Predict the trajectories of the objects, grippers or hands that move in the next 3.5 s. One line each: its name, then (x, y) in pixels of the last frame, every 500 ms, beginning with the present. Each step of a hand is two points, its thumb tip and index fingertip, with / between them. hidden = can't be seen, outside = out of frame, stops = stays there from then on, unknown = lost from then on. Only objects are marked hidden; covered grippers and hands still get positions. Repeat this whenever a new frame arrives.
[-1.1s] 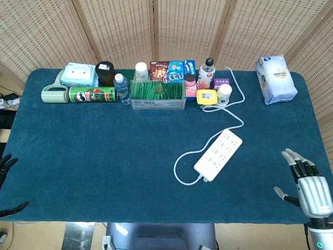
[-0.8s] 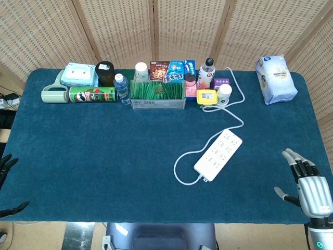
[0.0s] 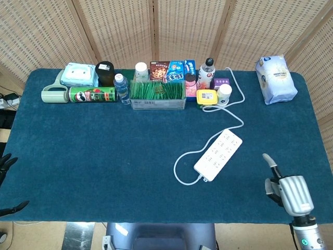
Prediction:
right hand: (268, 180)/(264, 155) (229, 185)/(217, 170) (219, 181)/(208, 169) (217, 179)/(208, 168) stops

